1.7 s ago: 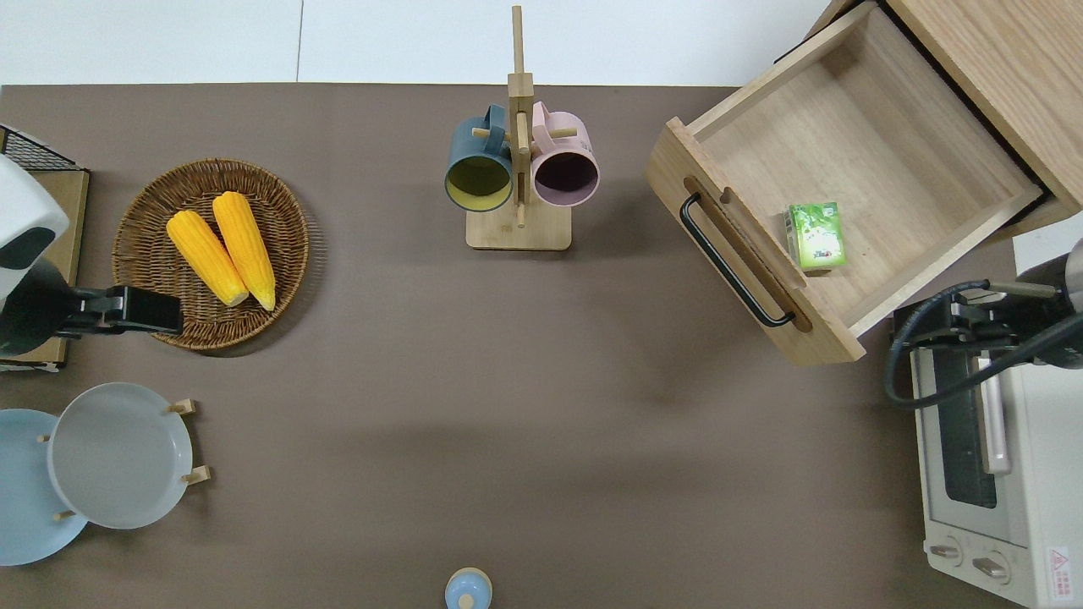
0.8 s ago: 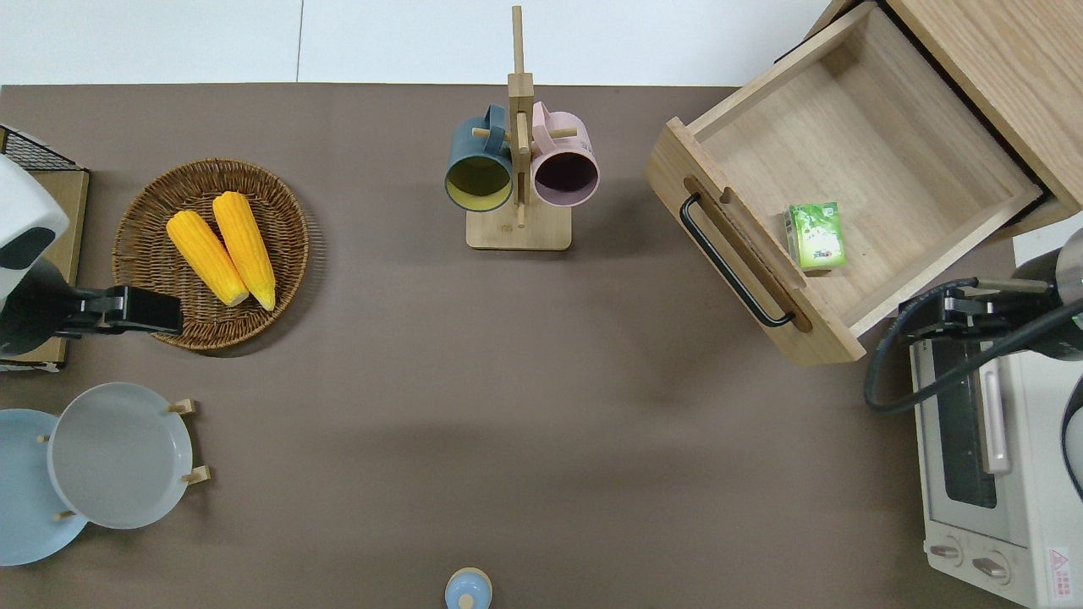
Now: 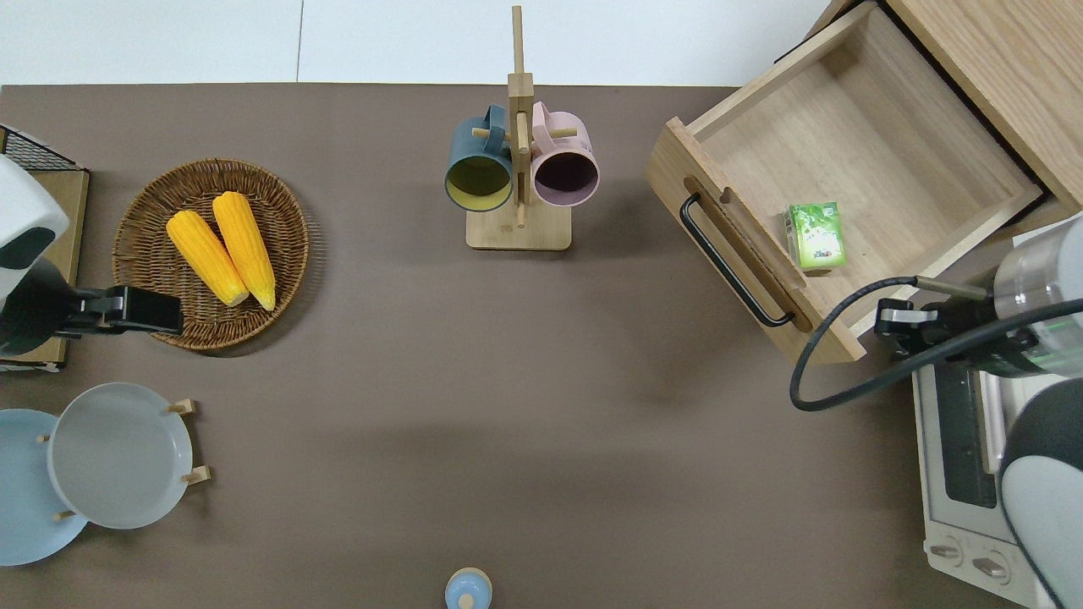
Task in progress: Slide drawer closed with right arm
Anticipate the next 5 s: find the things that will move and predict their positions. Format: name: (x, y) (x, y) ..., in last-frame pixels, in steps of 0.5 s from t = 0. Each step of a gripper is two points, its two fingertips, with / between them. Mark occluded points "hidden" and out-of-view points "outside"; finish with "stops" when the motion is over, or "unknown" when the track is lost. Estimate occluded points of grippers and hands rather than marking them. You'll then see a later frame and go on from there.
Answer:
wooden drawer with black handle: (841, 184) (841, 184) (841, 184) (841, 184) (841, 184) (841, 184) (841, 184) (841, 184) (841, 184) (854, 174) (897, 144)
right gripper: (885, 321)/(888, 343) (824, 339)/(831, 361) (787, 347)/(795, 369) (752, 347)/(761, 369) (720, 337)/(731, 358) (702, 318)/(714, 337) (702, 300)/(715, 318) (711, 284)/(725, 301) (724, 276)/(738, 293) (758, 252)/(771, 269) (802, 223)/(816, 240)

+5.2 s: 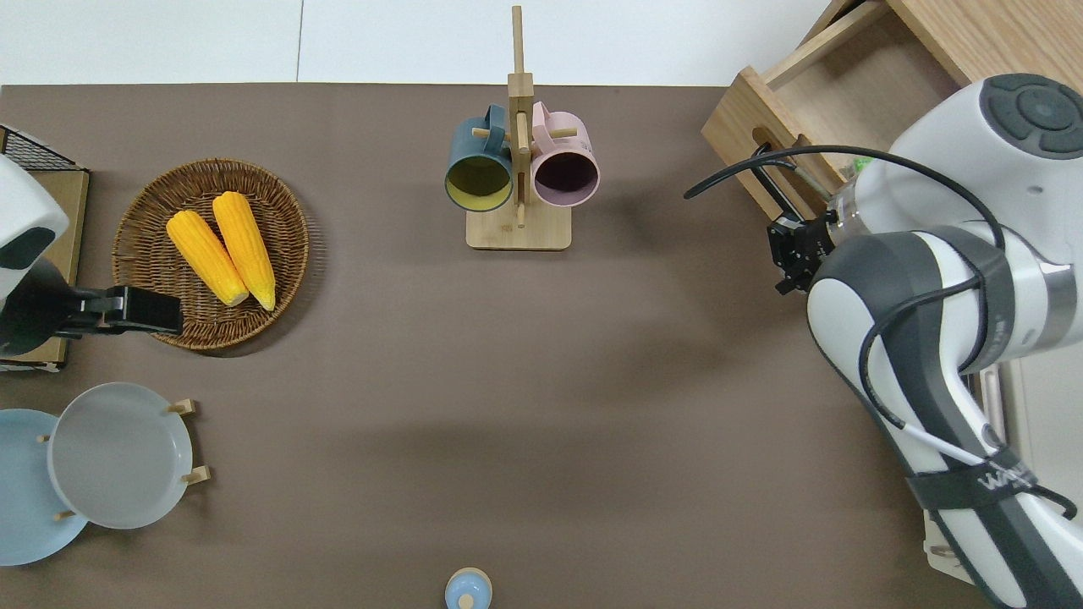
wooden drawer with black handle: (910, 134) (920, 126) (943, 108) (964, 93) (986, 78) (1005, 64) (1022, 51) stops
small green carton: (882, 186) (892, 178) (914, 161) (935, 146) (956, 132) (970, 122) hidden hidden hidden hidden hidden
right gripper: (817, 213)/(831, 230) (829, 207)/(843, 224) (858, 196)/(871, 213) (882, 181)/(896, 198) (906, 166)/(920, 183) (930, 156)/(943, 173) (957, 160)/(970, 177) (954, 173)/(967, 190) (937, 201)/(947, 219) (921, 229)/(927, 248) (941, 281)/(944, 300)

